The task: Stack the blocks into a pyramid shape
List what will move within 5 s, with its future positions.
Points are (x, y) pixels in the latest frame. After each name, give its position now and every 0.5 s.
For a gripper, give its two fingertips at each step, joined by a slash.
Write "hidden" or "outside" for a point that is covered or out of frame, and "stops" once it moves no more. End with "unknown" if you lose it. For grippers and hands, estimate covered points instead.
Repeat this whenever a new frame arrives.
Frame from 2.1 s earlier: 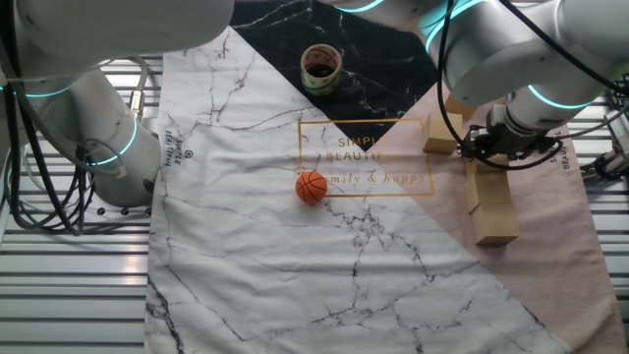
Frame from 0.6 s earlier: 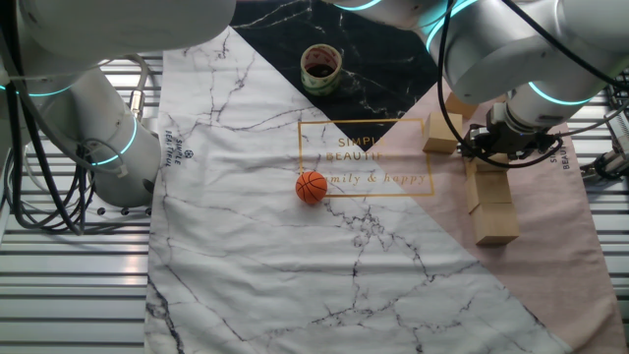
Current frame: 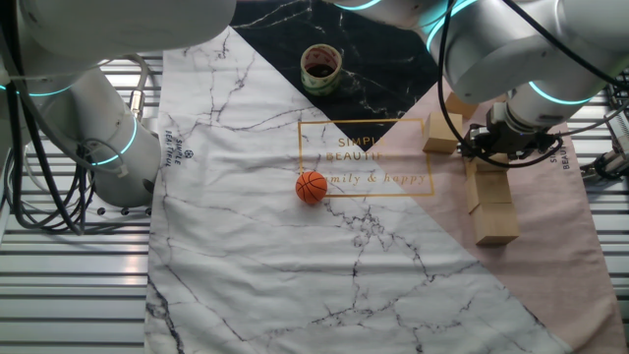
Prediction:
gripper: (469, 160)/(499, 162) (469, 160)/(500, 162) (465, 159)/(505, 161) (464, 157)/(505, 159) (465, 152)/(506, 155) (469, 147)/(510, 151) (466, 133)/(508, 139) (464, 129)/(506, 143) (468, 124)/(499, 149) (465, 132)/(478, 160) (465, 132)/(465, 171)

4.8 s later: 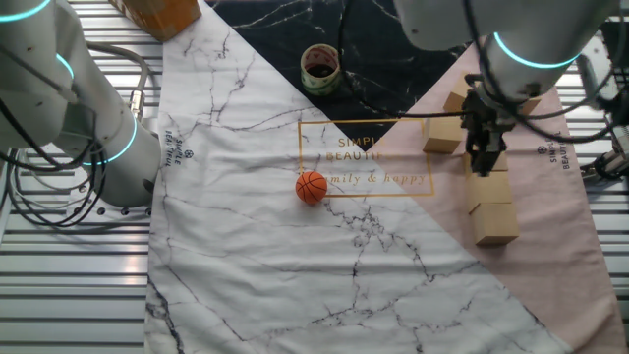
gripper: (465, 130)/(472, 169) (466, 134)/(461, 172) (466, 134)/(461, 173) (465, 134)/(461, 172) (462, 140)/(462, 169) (461, 140)/(466, 169) (461, 139)/(464, 169) (454, 131)/(454, 160) (452, 122)/(450, 150) stops

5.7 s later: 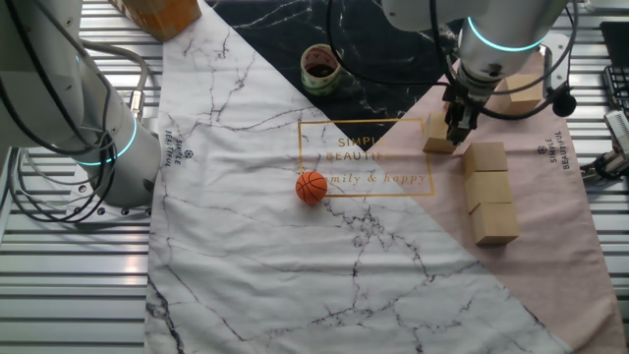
wooden block: (442, 133) (442, 133) (442, 133) (442, 133) (442, 132) (442, 132) (442, 130) (444, 123) (448, 120) (455, 128) (464, 141)
gripper: (454, 112)/(451, 139) (453, 113)/(452, 140) (450, 110)/(450, 146) (445, 115)/(444, 150) (445, 116)/(443, 148) (444, 120)/(443, 145) (444, 119)/(443, 144) (446, 112)/(445, 137) (452, 105)/(452, 133) (459, 112)/(462, 141) (467, 129)/(472, 158)

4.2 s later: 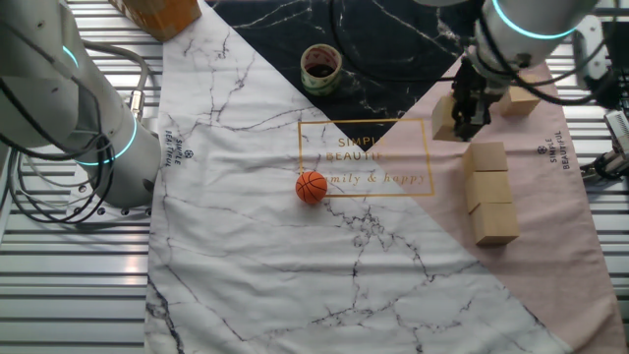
wooden block: (451, 119) (458, 135) (468, 145) (478, 158) (484, 168) (492, 170) (492, 173) (494, 174) (494, 174) (494, 175) (496, 179)
gripper: (455, 106)/(456, 134) (460, 119)/(464, 148) (472, 132)/(478, 162) (481, 139)/(485, 169) (487, 156)/(492, 186) (495, 155)/(501, 185) (494, 159)/(501, 189) stops

